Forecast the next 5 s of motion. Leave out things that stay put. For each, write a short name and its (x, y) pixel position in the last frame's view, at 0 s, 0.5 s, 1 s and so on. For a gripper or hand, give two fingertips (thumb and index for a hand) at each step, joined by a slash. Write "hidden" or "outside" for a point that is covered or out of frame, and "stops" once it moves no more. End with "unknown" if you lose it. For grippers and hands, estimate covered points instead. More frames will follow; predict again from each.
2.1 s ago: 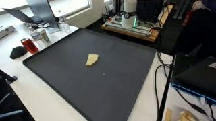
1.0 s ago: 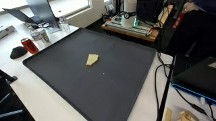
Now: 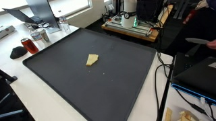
white plastic scraper: (198, 41) (156, 16) (153, 9) (152, 4) (153, 4) (152, 3) (146, 3) hidden hidden (111, 6) (97, 12)
human hand: (207, 43)/(207, 45) (162, 20)/(159, 22) (156, 12)/(154, 14) (155, 6)/(152, 8) (154, 6)/(152, 8) (162, 11)/(155, 16) outside outside outside outside outside
gripper: (141, 0)/outside (141, 0)/outside outside (144, 1)/outside (148, 1)/(150, 1) (149, 1)/(149, 1) outside outside outside (118, 0)/(118, 0) (91, 3)/(91, 3)

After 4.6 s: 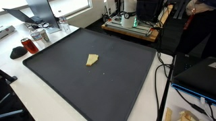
white plastic scraper: (111, 6) (93, 14) (76, 22) (77, 34) (77, 36) (77, 36) (77, 36) (82, 39) (93, 46) (102, 52) (103, 56)
gripper: (114, 2)/(114, 2) (86, 5)/(87, 5) (82, 24)/(82, 24) (84, 36)/(84, 36) (84, 36)/(84, 37) (84, 36)/(84, 37) (84, 36)/(84, 37) (89, 39)/(89, 40) (99, 43)/(100, 44) (104, 50)/(105, 50) (106, 55)/(107, 55)

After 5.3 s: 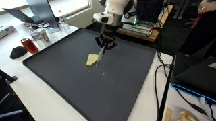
white plastic scraper: (100, 55) (102, 52) (98, 49) (90, 45) (83, 42) (73, 39) (69, 40) (68, 42) (72, 47) (80, 51) (86, 53)
gripper: (103, 54)/(104, 54) (104, 51)/(104, 51) (104, 49)/(105, 49) (98, 45)/(98, 45) (89, 43)/(90, 43) (80, 39)/(80, 39) (75, 39)/(76, 39) (75, 39)/(76, 39) (79, 44)/(79, 44) (87, 48)/(87, 49) (93, 51)/(93, 51)

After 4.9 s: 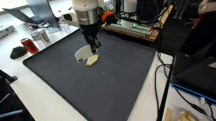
white plastic scraper: (86, 53) (85, 51) (88, 53) (89, 55) (90, 56) stops
gripper: (93, 51)/(93, 51) (92, 49)/(92, 50) (94, 51)/(95, 52) (95, 53)/(95, 54) (96, 55)/(96, 55) stops

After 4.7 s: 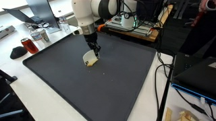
white plastic scraper: (91, 57) (89, 58) (87, 58) (87, 59) (88, 59) (89, 57) (87, 53) (88, 49) (90, 45) (92, 43) (93, 46)
gripper: (97, 55)/(97, 56) (97, 55)/(97, 55) (94, 56)/(94, 57) (92, 57)/(93, 58) (94, 57)/(94, 57) (95, 55)/(95, 56) (94, 51)/(94, 52) (93, 45)/(93, 45) (96, 41)/(96, 41) (97, 41)/(97, 41) (98, 43)/(99, 43)

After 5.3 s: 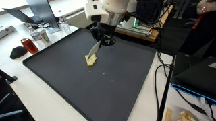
white plastic scraper: (95, 50) (99, 54) (102, 58) (104, 60) (97, 59) (86, 56) (79, 55) (75, 54) (78, 54) (80, 50) (81, 45)
gripper: (99, 47)/(99, 47) (101, 51)/(101, 51) (105, 55)/(106, 55) (107, 55)/(108, 55) (102, 54)/(102, 54) (92, 52)/(92, 52) (85, 50)/(85, 51) (82, 51)/(83, 51) (85, 53)/(85, 53) (88, 50)/(88, 50) (89, 47)/(89, 47)

